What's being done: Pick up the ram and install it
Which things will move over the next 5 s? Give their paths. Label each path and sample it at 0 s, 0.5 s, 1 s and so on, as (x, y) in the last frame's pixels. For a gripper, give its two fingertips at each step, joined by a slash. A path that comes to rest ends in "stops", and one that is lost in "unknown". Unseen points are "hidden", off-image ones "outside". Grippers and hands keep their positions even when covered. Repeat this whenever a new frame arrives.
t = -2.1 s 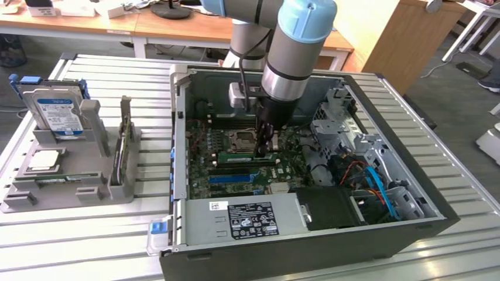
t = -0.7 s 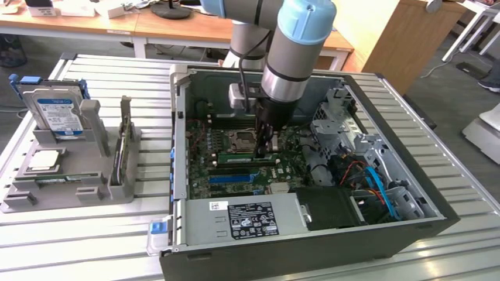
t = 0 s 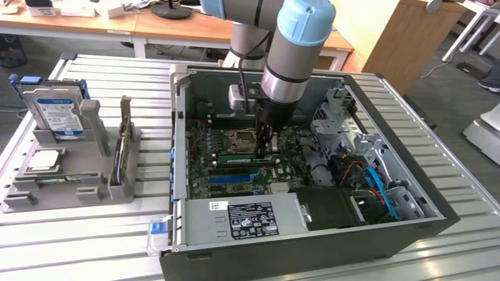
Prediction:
black robot gripper: (259, 158)/(259, 155) (259, 159)/(259, 156) (259, 159)/(259, 156) (259, 159)/(259, 156) (259, 159)/(259, 156) (260, 158)/(260, 155) (261, 155)/(261, 152) (261, 152)/(261, 149) (262, 148)/(262, 145) (262, 144)/(262, 141) (263, 142)/(263, 138)

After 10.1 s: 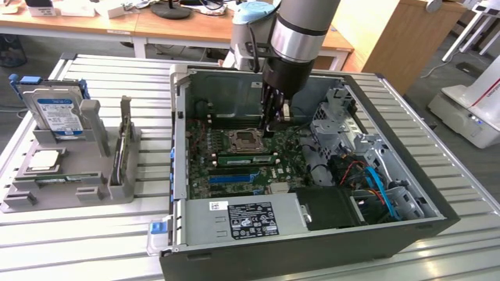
black robot gripper: (266, 135)/(266, 132) (266, 134)/(266, 131) (266, 133)/(266, 130) (267, 133)/(267, 130) (267, 133)/(267, 130) (272, 134)/(272, 131) (277, 135)/(277, 131) (281, 135)/(281, 132) stops

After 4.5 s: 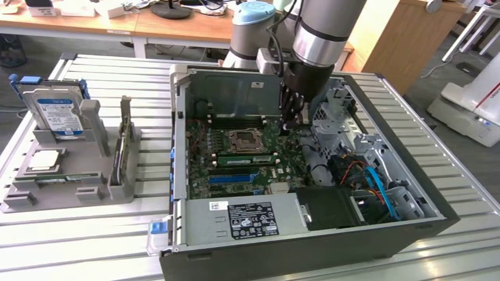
black robot gripper: (284, 136)/(284, 133) (283, 137)/(283, 134) (283, 139)/(283, 136) (282, 141)/(282, 138) (281, 143)/(281, 139) (281, 144)/(281, 141) (280, 146)/(280, 143) stops

